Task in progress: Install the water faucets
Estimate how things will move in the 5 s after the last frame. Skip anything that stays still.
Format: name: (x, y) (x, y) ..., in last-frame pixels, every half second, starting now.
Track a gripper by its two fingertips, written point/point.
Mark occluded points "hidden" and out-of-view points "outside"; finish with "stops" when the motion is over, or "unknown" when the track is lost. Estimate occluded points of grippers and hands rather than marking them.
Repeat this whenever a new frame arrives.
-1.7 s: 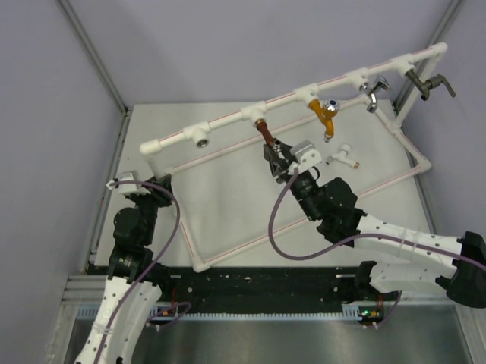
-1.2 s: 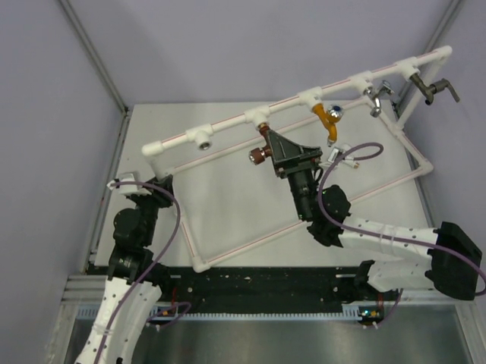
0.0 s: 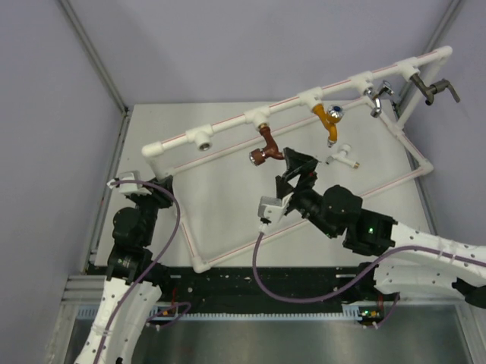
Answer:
robot's right gripper: (277, 175)/(284, 149) (263, 156)/(265, 144) (260, 144)/(270, 137) (275, 137)/(273, 141) (283, 154)/(281, 162) (302, 171)/(329, 165) (290, 171)/(307, 144) (272, 160)/(280, 139) (268, 144)/(274, 140) (277, 140)/(277, 142) (309, 144)/(311, 147)

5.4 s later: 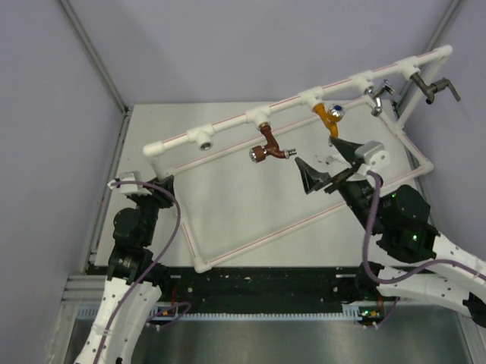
robot's right gripper: (296, 157)/(329, 137) (272, 175)/(281, 147) (270, 146)/(272, 142) (271, 146)/(276, 146) (283, 143)/(286, 146) (289, 151)/(319, 140) (287, 166)/(300, 138) (279, 150)/(280, 131) (271, 145)/(280, 135) (262, 142)/(265, 145) (290, 131)/(285, 136)

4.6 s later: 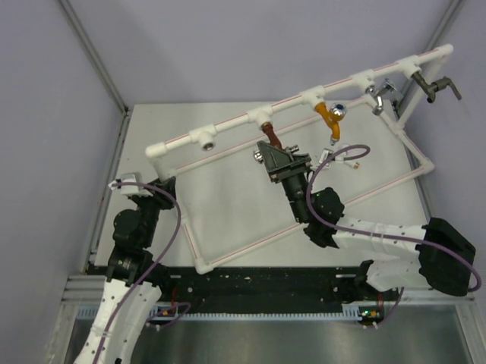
robot's right gripper: (262, 140)/(263, 143) (294, 137)/(295, 139) (287, 151)/(320, 133) (276, 172)/(286, 142) (269, 145)/(271, 140) (269, 142)/(274, 141) (282, 130)/(294, 134) (289, 148)/(323, 125) (281, 158)/(287, 134) (272, 145)/(270, 135) (266, 138)/(273, 133)

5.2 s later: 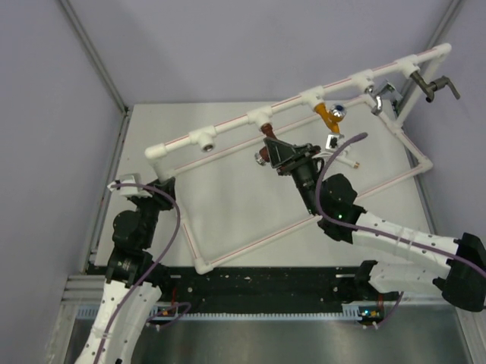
robot's right gripper: (269, 136)/(273, 137) (296, 120)/(290, 129) (295, 129)/(326, 118) (276, 172)/(281, 144) (270, 142)/(270, 137) (270, 142)/(276, 140) (277, 136)/(277, 140) (312, 131)/(327, 130) (283, 157)/(307, 127) (278, 153)/(278, 131) (273, 139)/(279, 130)

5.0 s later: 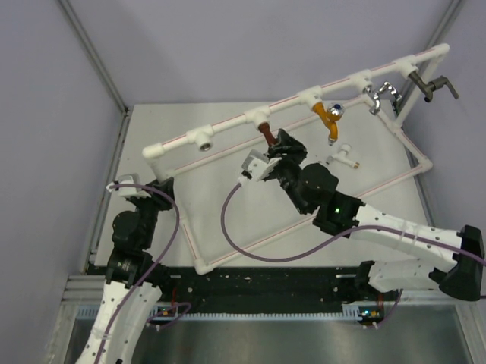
robot's left gripper: (161, 179)/(171, 177) (164, 179)/(173, 178) (162, 179)/(171, 178) (162, 179)/(171, 178) (162, 179)/(171, 178) (161, 179)/(171, 178) (161, 179)/(170, 178) (160, 181)/(170, 180) (113, 191)/(142, 184) (103, 200)/(135, 191) (104, 199)/(137, 191)
robot's right gripper: (272, 140)/(279, 130) (266, 140)/(271, 142) (302, 126)/(302, 131) (285, 134)/(321, 114) (277, 167)/(279, 142) (277, 147)/(279, 138) (269, 146)/(285, 129) (305, 147)/(343, 129) (400, 165)/(430, 166) (409, 178)/(440, 182) (405, 180)/(438, 182)

